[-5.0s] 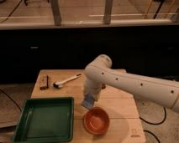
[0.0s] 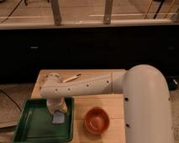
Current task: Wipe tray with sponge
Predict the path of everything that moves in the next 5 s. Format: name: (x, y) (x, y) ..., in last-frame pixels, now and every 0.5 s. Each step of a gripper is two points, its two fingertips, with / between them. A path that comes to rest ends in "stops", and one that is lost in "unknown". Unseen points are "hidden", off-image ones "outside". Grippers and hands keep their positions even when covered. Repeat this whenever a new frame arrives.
blue sponge: (59, 117) (58, 116) (58, 116) (57, 116) (59, 109) (55, 119) (47, 138) (54, 135) (58, 126) (51, 123) (47, 132)
green tray: (46, 120) (46, 120) (46, 120) (46, 120) (46, 120) (46, 120) (45, 125) (45, 126) (46, 127) (46, 125) (45, 125)
robot's right gripper: (57, 115)/(56, 115) (56, 115)/(55, 115) (55, 115)/(54, 115) (55, 115)/(54, 115) (57, 108)/(56, 108) (51, 120)/(50, 120) (43, 137)/(42, 138) (53, 133)/(52, 134) (56, 124)/(54, 124) (46, 122)/(45, 123) (43, 132)/(42, 132)

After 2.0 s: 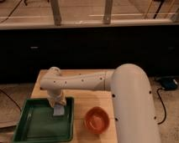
blue sponge: (59, 109) (55, 119) (47, 138) (54, 135) (58, 126) (51, 123) (47, 132) (49, 129) (51, 127) (53, 126) (51, 133)
green tray: (46, 120) (46, 120) (45, 125) (45, 126) (46, 127) (46, 125) (45, 125) (45, 125) (46, 125) (46, 125) (46, 126)
robot's right gripper: (57, 108)/(56, 108) (51, 120)/(50, 120) (43, 137)/(42, 138) (53, 133)/(52, 134) (56, 124)/(54, 124) (46, 122)/(45, 123) (43, 132)/(42, 132) (54, 134)/(53, 135) (57, 126)/(56, 126) (46, 124)/(45, 125) (45, 133)/(44, 134)

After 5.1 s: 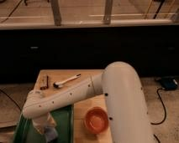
blue sponge: (51, 134) (62, 132) (55, 123) (48, 124) stops
robot's right gripper: (48, 134)/(47, 134) (59, 129)/(58, 129) (52, 120)/(50, 121) (43, 124)/(42, 125) stops

